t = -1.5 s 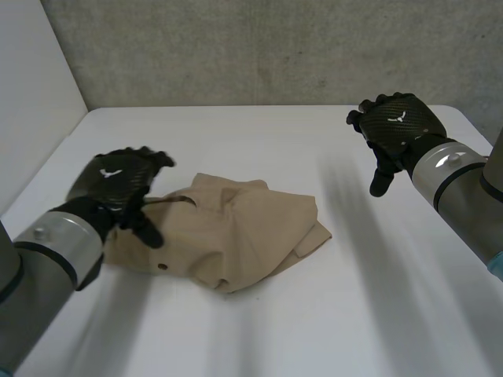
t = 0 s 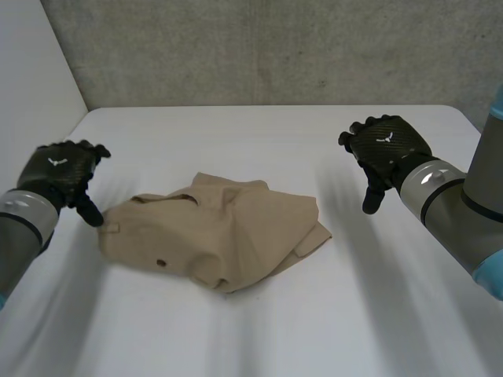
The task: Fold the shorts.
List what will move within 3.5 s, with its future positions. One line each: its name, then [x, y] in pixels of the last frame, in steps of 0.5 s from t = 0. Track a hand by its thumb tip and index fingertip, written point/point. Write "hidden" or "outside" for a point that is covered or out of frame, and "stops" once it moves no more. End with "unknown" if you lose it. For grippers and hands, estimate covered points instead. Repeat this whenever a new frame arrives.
tan shorts: [219, 230] [171, 185] [124, 140] [172, 158] [224, 237] [224, 237] [223, 225] [218, 212]
left black-gloved robot hand: [98, 223]/[109, 156] [111, 145]/[123, 99] [124, 67]/[136, 42] [230, 147]/[264, 77] [230, 261]/[273, 192] [179, 335]/[208, 262] [181, 323]/[204, 255] [201, 258]/[213, 220]
right black-gloved robot hand: [368, 210]/[341, 143] [367, 211]/[341, 144] [367, 212]/[340, 144] [376, 201]/[350, 134] [376, 222]/[347, 158] [349, 298]/[311, 244] [336, 291]/[301, 252] [336, 249]/[311, 215]

